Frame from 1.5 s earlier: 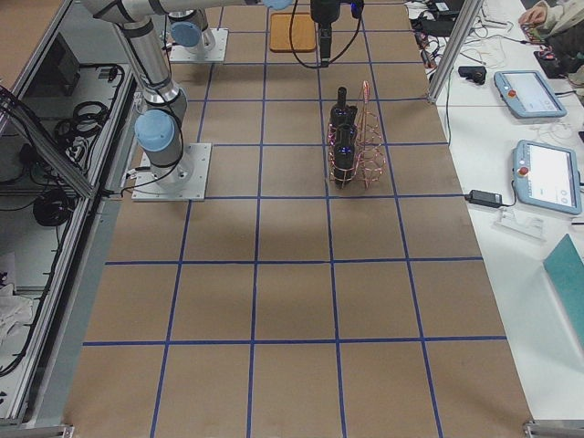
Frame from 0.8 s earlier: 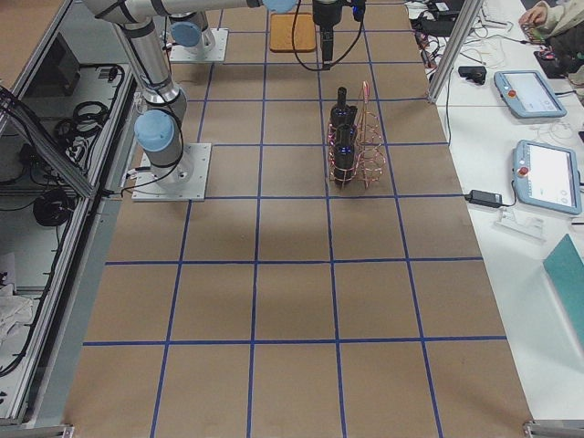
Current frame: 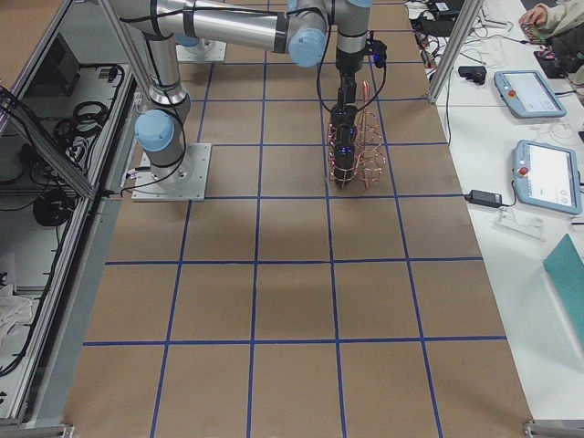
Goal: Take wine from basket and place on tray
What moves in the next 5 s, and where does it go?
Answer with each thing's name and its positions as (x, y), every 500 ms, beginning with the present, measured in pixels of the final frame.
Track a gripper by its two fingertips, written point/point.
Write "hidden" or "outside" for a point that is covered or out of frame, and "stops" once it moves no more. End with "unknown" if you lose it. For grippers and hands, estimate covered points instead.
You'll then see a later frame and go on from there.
dark wine bottle: (344, 139) (344, 139) (344, 139) (344, 138) (345, 135) (342, 119) (332, 92) (309, 62) (296, 47) (296, 50) (296, 54)
robot's right gripper: (344, 91)/(347, 109) (347, 101)/(350, 119) (349, 107)/(352, 124) (349, 113)/(351, 124) (350, 116)/(351, 122) (354, 99)/(356, 105) (335, 62)/(336, 69) (308, 25)/(307, 31) (302, 20)/(300, 25) (302, 23)/(301, 28) (298, 34)/(297, 38)

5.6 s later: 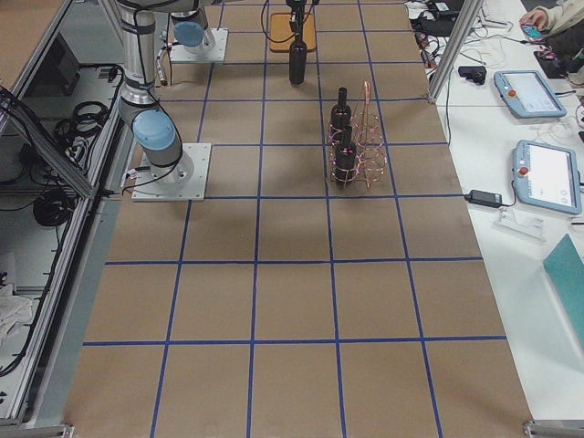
dark wine bottle: (297, 57) (297, 58) (297, 59) (297, 59) (297, 59) (299, 53) (300, 45) (295, 24) (291, 12) stops
robot's left gripper: outside outside outside outside/(311, 10) (297, 19)/(300, 33) (295, 29)/(296, 35) (299, 13)/(299, 19) outside outside outside outside
robot's right gripper: (300, 37)/(298, 41) (302, 36)/(299, 43) (316, 24)/(312, 39) (320, 31)/(323, 46) (317, 37)/(321, 53) (317, 40)/(322, 57) (319, 41)/(324, 58) (320, 45)/(324, 62) stops

